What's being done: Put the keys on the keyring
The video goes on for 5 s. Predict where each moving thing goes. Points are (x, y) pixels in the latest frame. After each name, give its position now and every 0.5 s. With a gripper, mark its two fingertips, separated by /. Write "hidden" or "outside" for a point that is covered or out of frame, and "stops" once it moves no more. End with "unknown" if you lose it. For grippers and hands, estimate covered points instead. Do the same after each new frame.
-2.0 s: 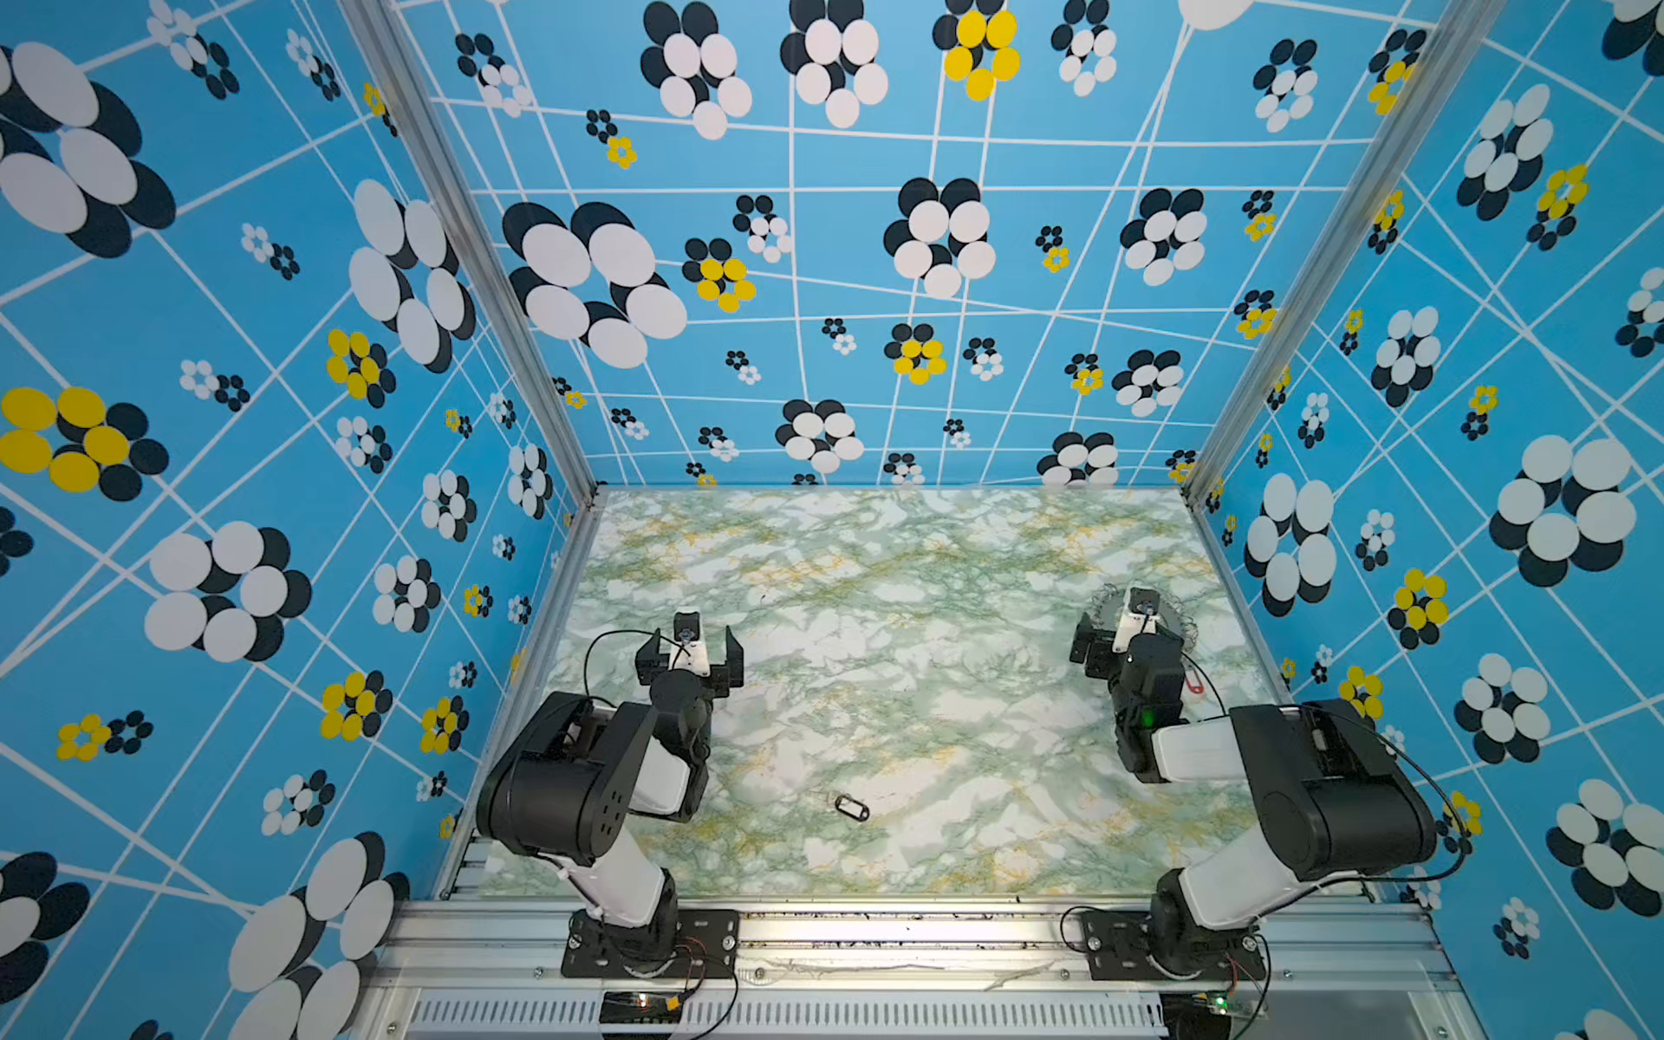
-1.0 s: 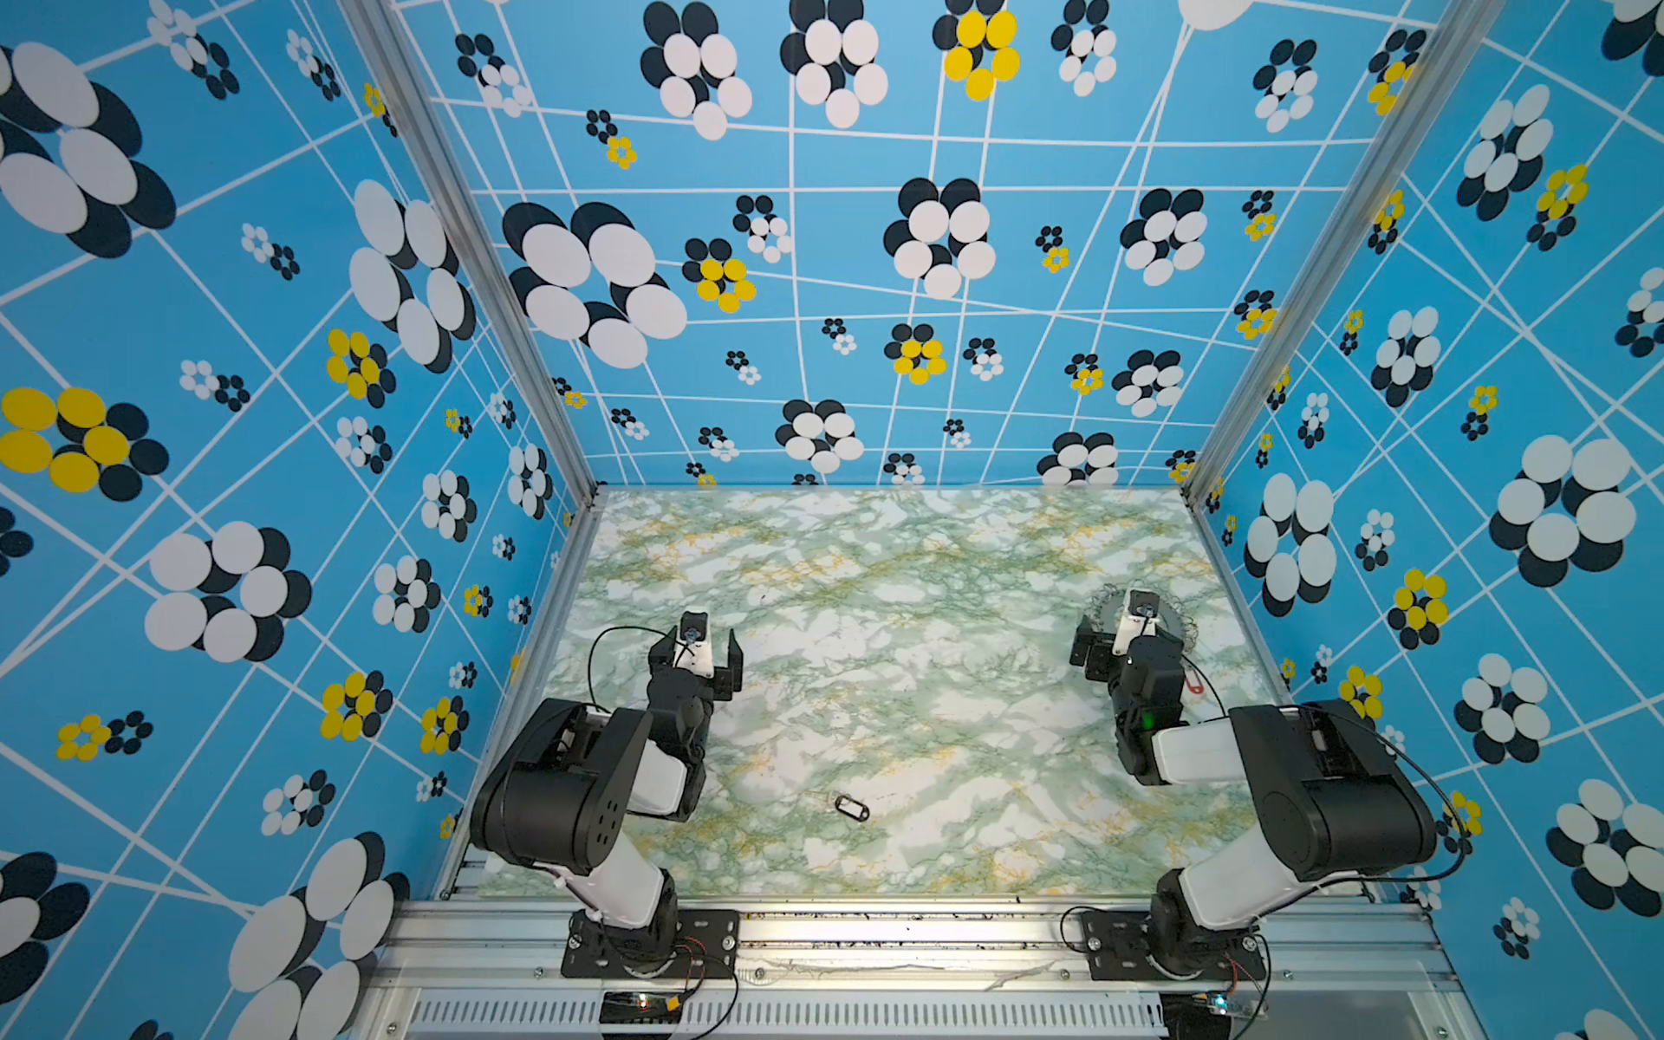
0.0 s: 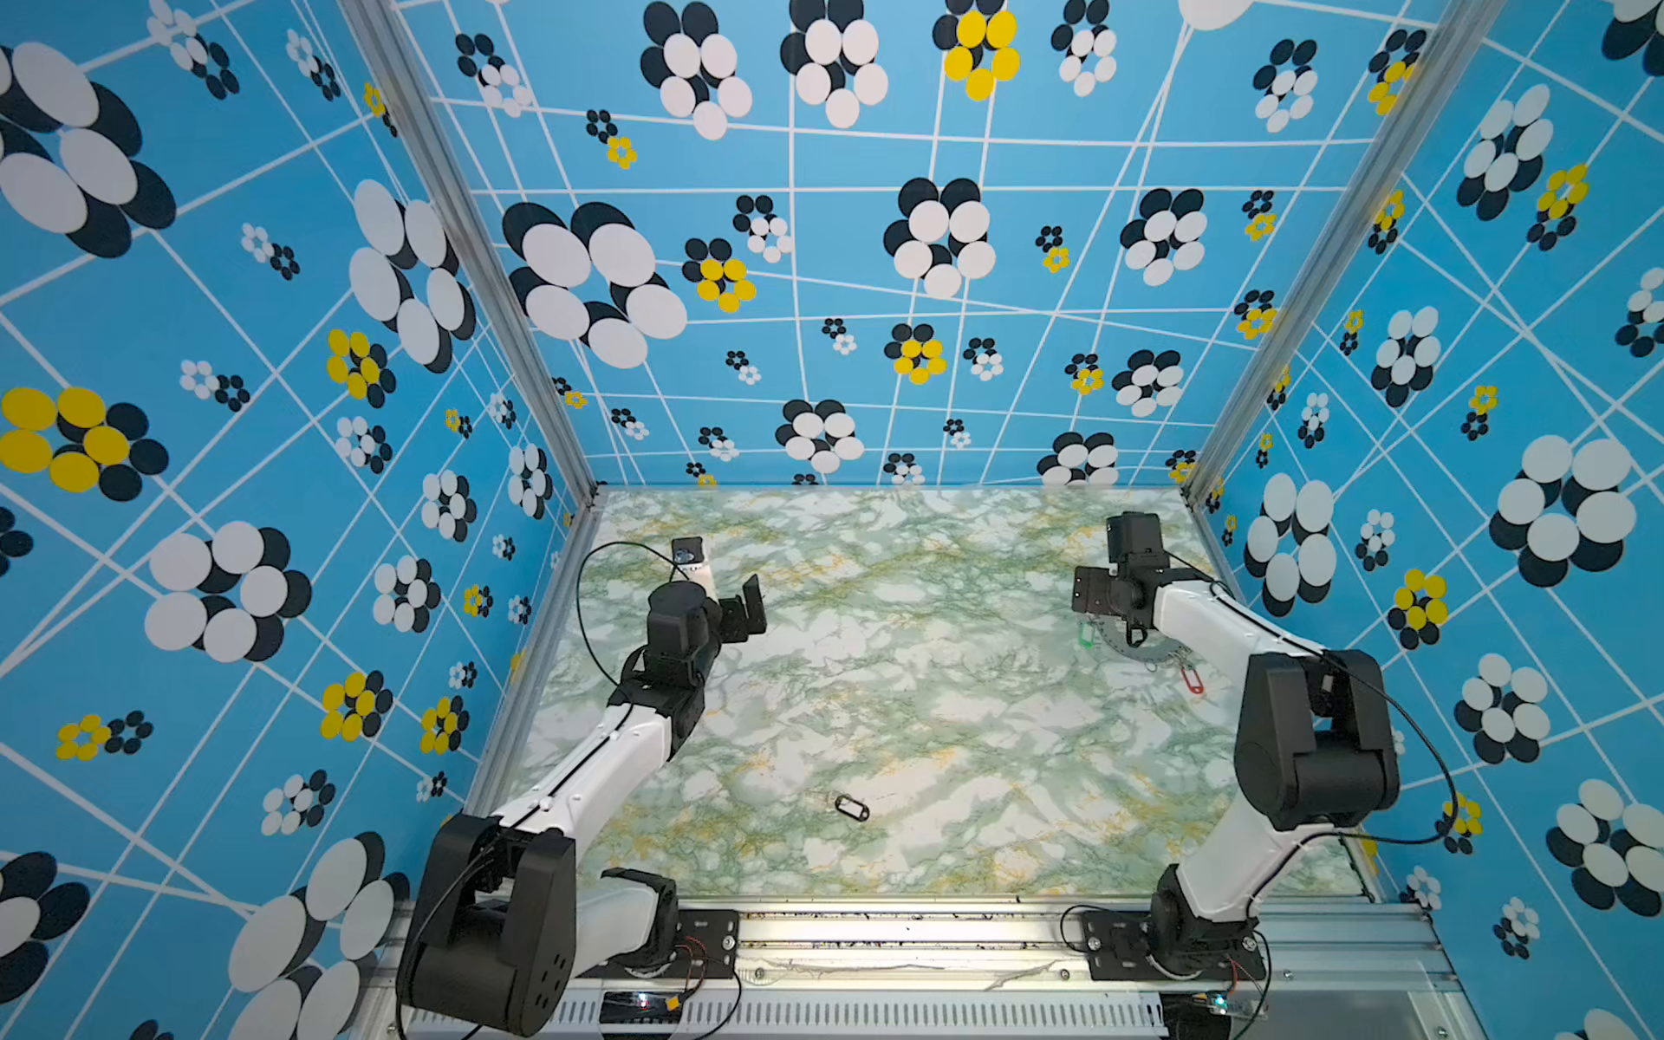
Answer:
large metal keyring disc: (1139, 624) (1139, 624) (1139, 624) (1117, 630) (1039, 649) (947, 679) (926, 686) stops
red key tag: (1193, 681) (1193, 681) (1193, 681) (1172, 682) (1096, 687) (1014, 703) (998, 707) stops
green key tag: (1087, 634) (1087, 634) (1087, 634) (1069, 639) (1019, 655) hidden (889, 723) stops
robot's left gripper: (693, 585)/(757, 582) (729, 620)/(789, 619) (729, 618)/(790, 617) (728, 623)/(788, 621) (728, 630)/(787, 628) (726, 643)/(786, 641) (731, 645)/(790, 644) stops
robot's right gripper: (1089, 592)/(1152, 599) (1089, 601)/(1147, 616) (1070, 608)/(1124, 625) (1034, 619)/(1088, 629) (951, 653)/(1004, 649) (862, 714)/(912, 691) (883, 687)/(938, 670) (939, 634)/(976, 636) (941, 627)/(962, 634) (945, 637)/(960, 642) (951, 643)/(955, 645)

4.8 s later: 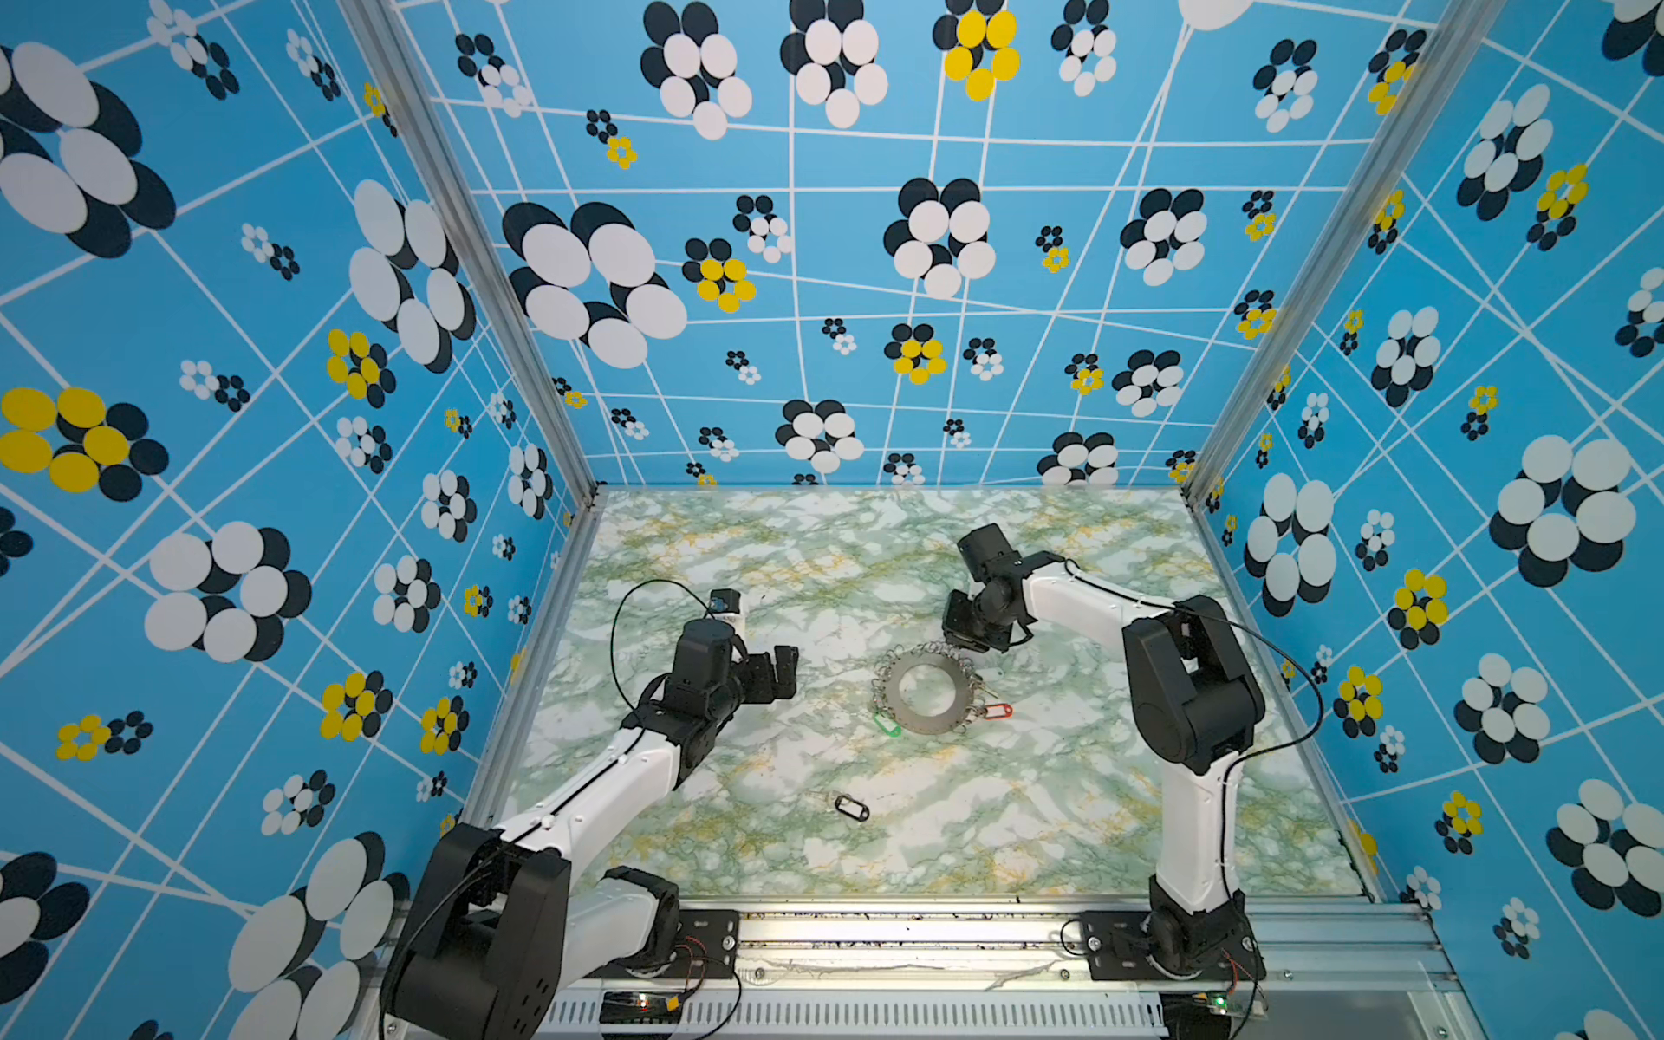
large metal keyring disc: (926, 689) (926, 694) (926, 694) (926, 694) (926, 694) (927, 694) (930, 694) (923, 682) (901, 682) stops
green key tag: (887, 725) (884, 728) (884, 728) (884, 728) (884, 728) (884, 728) (886, 728) (883, 730) (863, 734) (845, 738) hidden
robot's left gripper: (737, 654)/(796, 653) (737, 654)/(796, 653) (737, 654)/(796, 653) (737, 654)/(796, 653) (737, 654)/(796, 653) (737, 654)/(796, 653) (737, 654)/(796, 653) (742, 639)/(802, 640) (781, 586)/(841, 606) (826, 581)/(867, 606) (856, 619)/(884, 642)
robot's right gripper: (948, 639)/(955, 642) (953, 641)/(954, 642) (948, 640)/(964, 643) (946, 640)/(959, 642) (947, 647)/(959, 648) (949, 648)/(956, 649) (949, 646)/(949, 646) (933, 626)/(934, 626) (925, 624)/(925, 624) (894, 626)/(894, 626) (891, 619)/(891, 619)

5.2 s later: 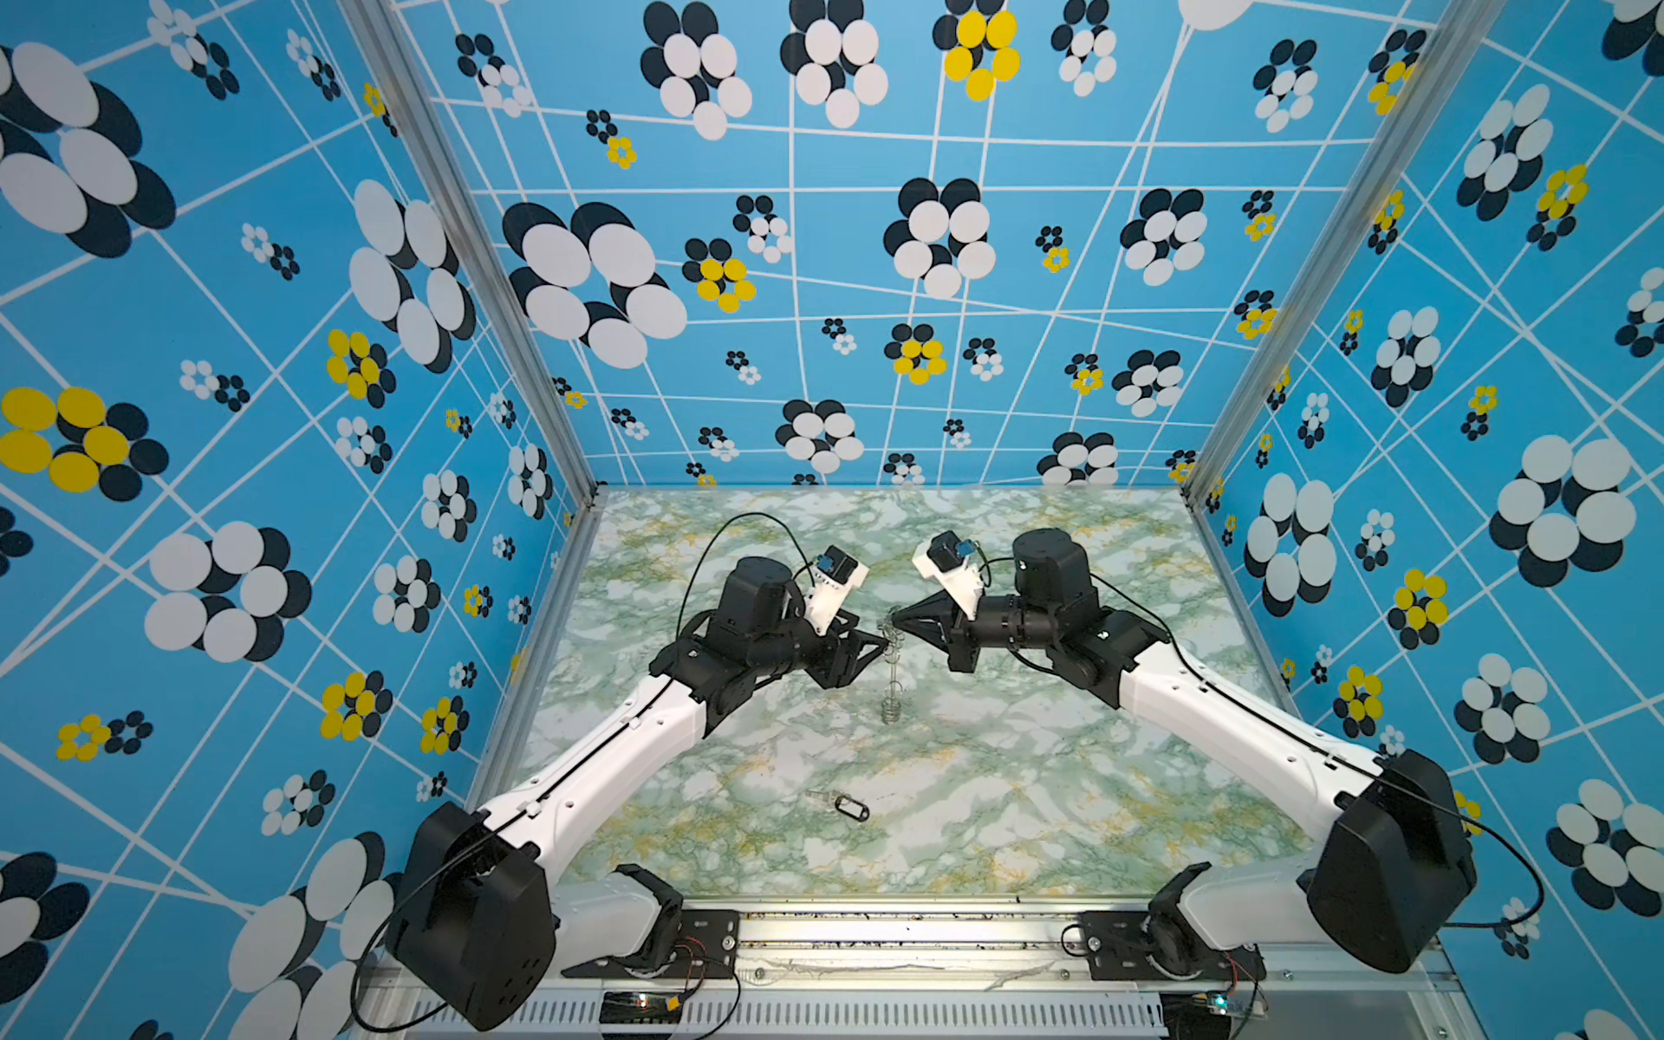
large metal keyring disc: (889, 676) (881, 666) (881, 715) stops
robot's left gripper: (859, 623)/(886, 646) (835, 600)/(868, 622) (813, 594)/(842, 609) (793, 622)/(838, 637) (763, 654)/(812, 663) (750, 657)/(801, 664) stops
robot's right gripper: (894, 620)/(894, 619) (892, 624)/(892, 624) (894, 618)/(894, 618) (915, 708)/(933, 704) (878, 778)/(900, 772) (890, 770)/(909, 759) (902, 763)/(915, 754) (907, 763)/(917, 754) (909, 768)/(919, 758) (904, 759)/(915, 749) (908, 748)/(909, 748)

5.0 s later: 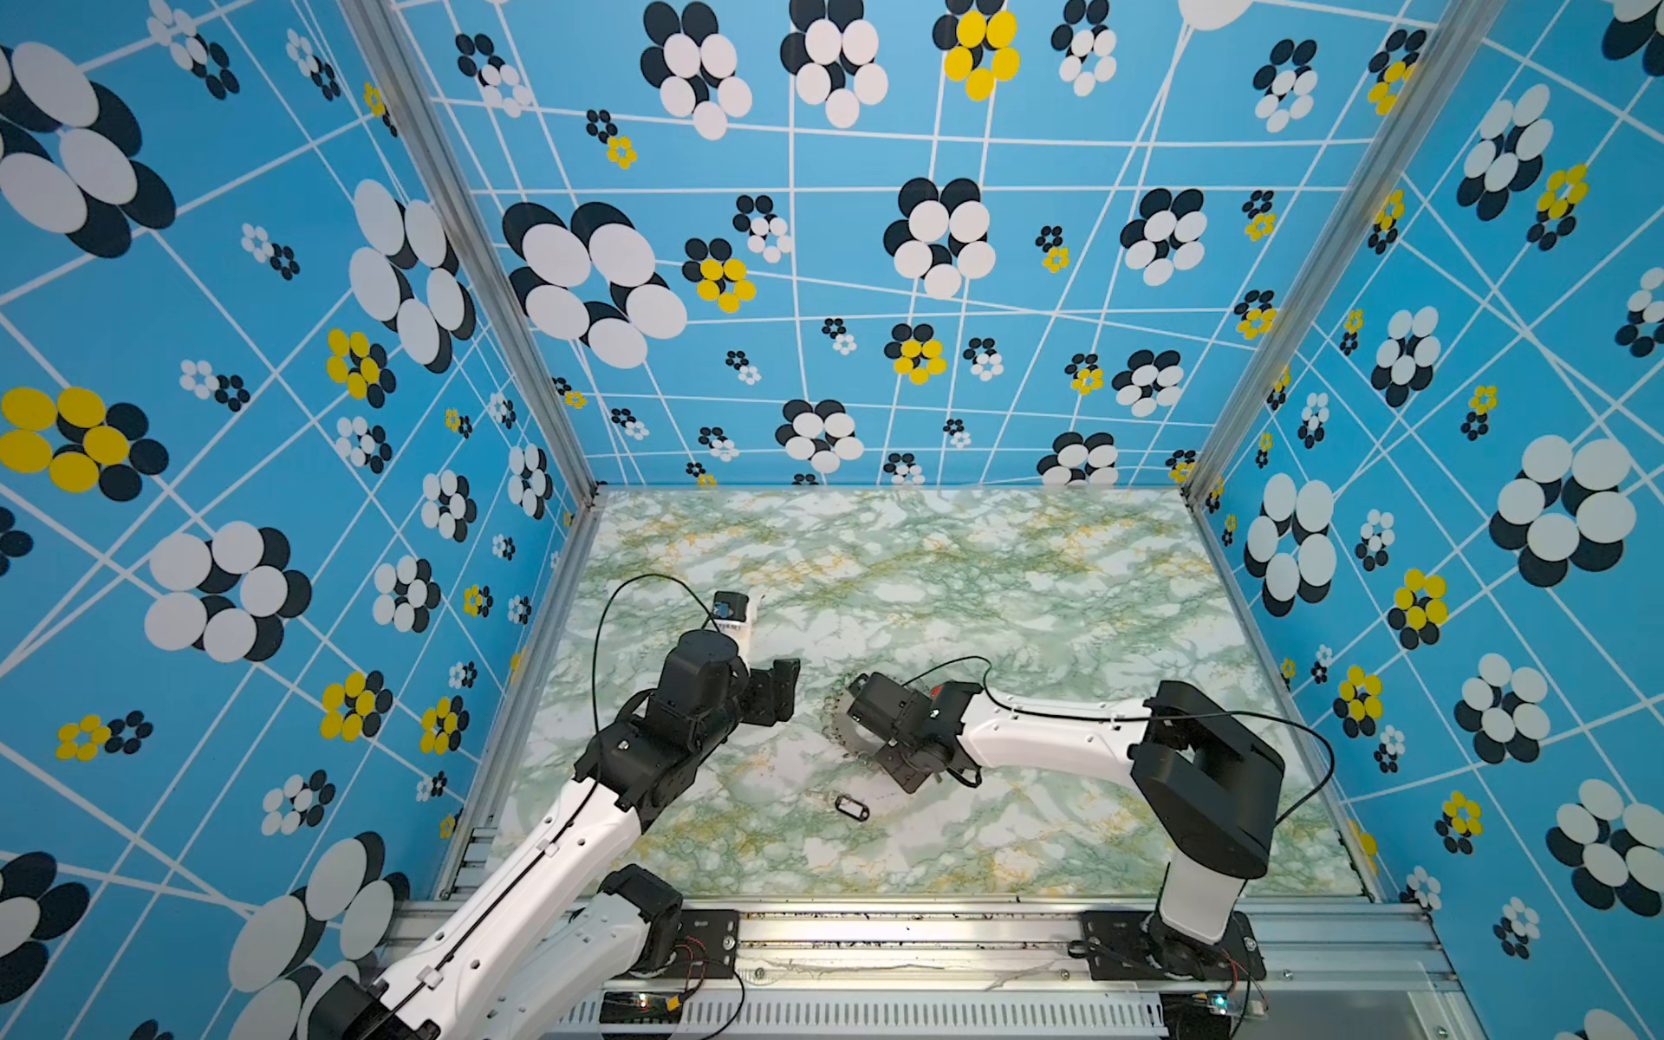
large metal keyring disc: (881, 720) (894, 720) (905, 733) (907, 714) (905, 711) (902, 718) (917, 712) (908, 710) (913, 720) (906, 728) (902, 733)
robot's left gripper: (744, 658)/(797, 665) (762, 658)/(812, 668) (822, 664)/(862, 689) (847, 669)/(877, 694) (878, 668)/(897, 693) (890, 669)/(901, 685) (902, 675)/(903, 677) (899, 672)/(901, 676) (901, 681)/(902, 683) stops
robot's right gripper: (908, 748)/(909, 748) (914, 706)/(914, 706) (905, 693)/(906, 693) (904, 676)/(904, 676) (903, 669)/(903, 668) (904, 671)/(903, 670) (904, 666)/(904, 666) (900, 667)/(899, 666) (894, 670)/(894, 670) (894, 680)/(894, 677) (900, 692)/(900, 686)

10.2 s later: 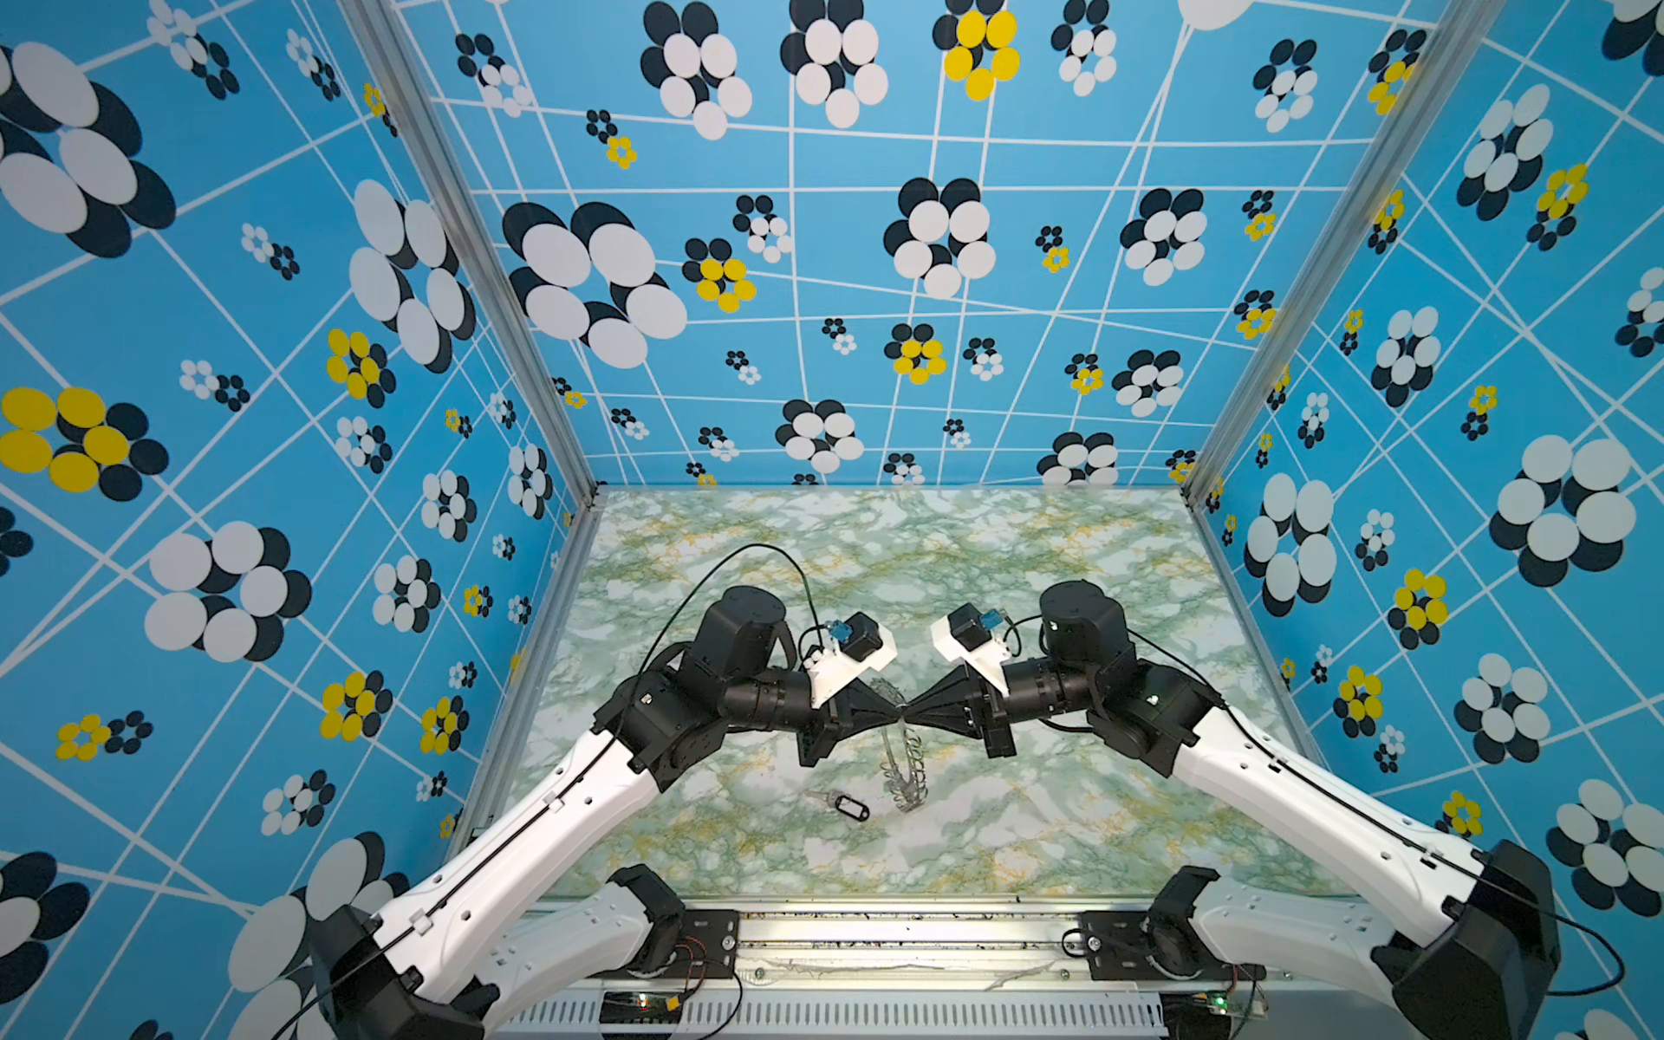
large metal keyring disc: (900, 744) (906, 737) (908, 706) (909, 718) stops
robot's left gripper: (899, 715)/(899, 716) (891, 684)/(902, 719) (897, 664)/(911, 699) (903, 664)/(908, 678) (892, 658)/(899, 674) (881, 648)/(889, 664) (896, 678)/(902, 691) (900, 681)/(906, 694) (899, 664)/(907, 680) (909, 666)/(913, 675) (913, 674)/(914, 675)
robot's right gripper: (904, 716)/(904, 715) (908, 698)/(908, 698) (910, 671)/(910, 671) stops

